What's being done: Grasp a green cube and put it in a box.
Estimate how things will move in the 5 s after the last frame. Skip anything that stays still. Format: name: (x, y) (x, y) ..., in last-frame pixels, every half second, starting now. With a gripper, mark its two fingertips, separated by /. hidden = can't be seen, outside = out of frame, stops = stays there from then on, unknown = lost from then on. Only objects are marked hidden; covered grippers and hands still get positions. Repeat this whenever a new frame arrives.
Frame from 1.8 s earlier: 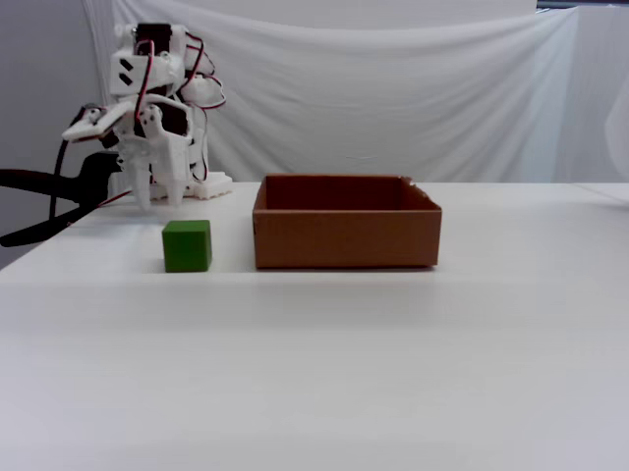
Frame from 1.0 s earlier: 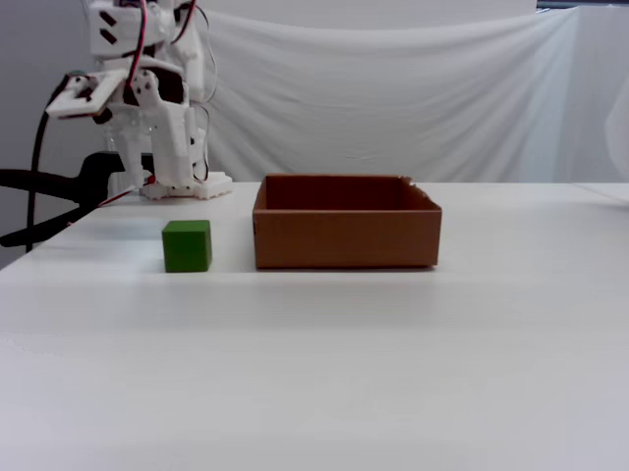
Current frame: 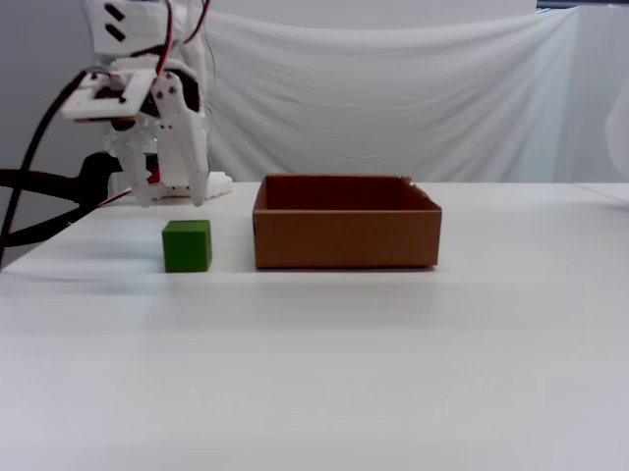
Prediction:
green cube: (188, 245) (188, 245) (189, 245) (190, 245) (190, 245) (190, 245) (188, 239) (200, 179) (260, 126) (300, 141) (333, 171)
gripper: (146, 206)/(198, 205) (156, 222)/(211, 220) (163, 236)/(219, 235) (167, 246)/(224, 246) (167, 247)/(222, 248) (167, 247)/(218, 249) (165, 241)/(215, 243) (173, 197)/(226, 184) (239, 137)/(286, 128) (279, 147)/(325, 142) (310, 175)/(355, 173)

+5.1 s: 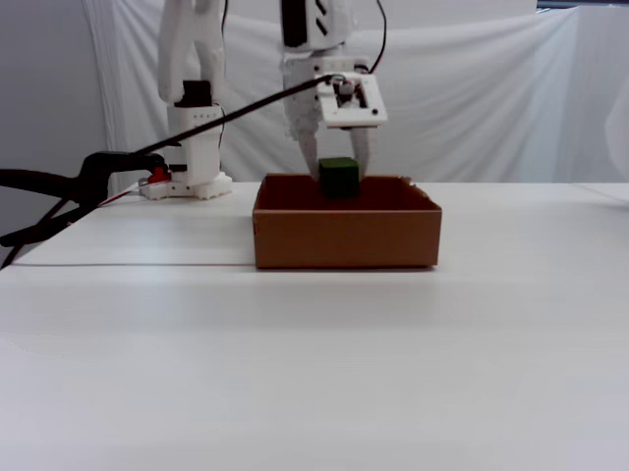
green cube: (339, 178) (340, 207) (346, 217) stops
gripper: (316, 181)/(361, 180) (317, 210)/(361, 209) (321, 218)/(369, 217) (314, 167)/(365, 163) (173, 104)/(215, 97) (160, 172)/(188, 170) (148, 199)/(174, 192) (139, 199)/(165, 190) stops

